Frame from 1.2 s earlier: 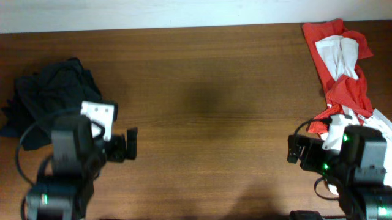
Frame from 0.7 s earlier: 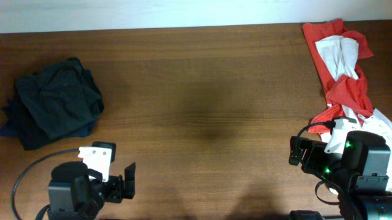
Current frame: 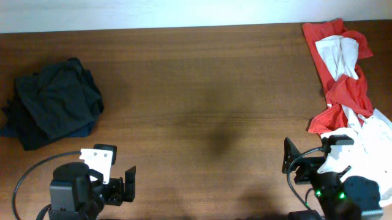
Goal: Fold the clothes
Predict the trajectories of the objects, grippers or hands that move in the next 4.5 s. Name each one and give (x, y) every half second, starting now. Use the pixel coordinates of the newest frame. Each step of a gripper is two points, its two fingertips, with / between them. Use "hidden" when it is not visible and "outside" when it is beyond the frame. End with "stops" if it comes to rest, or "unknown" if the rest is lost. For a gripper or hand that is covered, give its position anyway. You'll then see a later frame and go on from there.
robot's left gripper: (98, 165)/(135, 169) (98, 165)/(135, 169) (98, 165)/(135, 169) (98, 165)/(135, 169) (98, 165)/(135, 169) (103, 149)/(137, 151) (105, 138)/(139, 140) stops
robot's right gripper: (286, 138)/(321, 137) (280, 128)/(313, 126) (274, 133)/(305, 132) stops

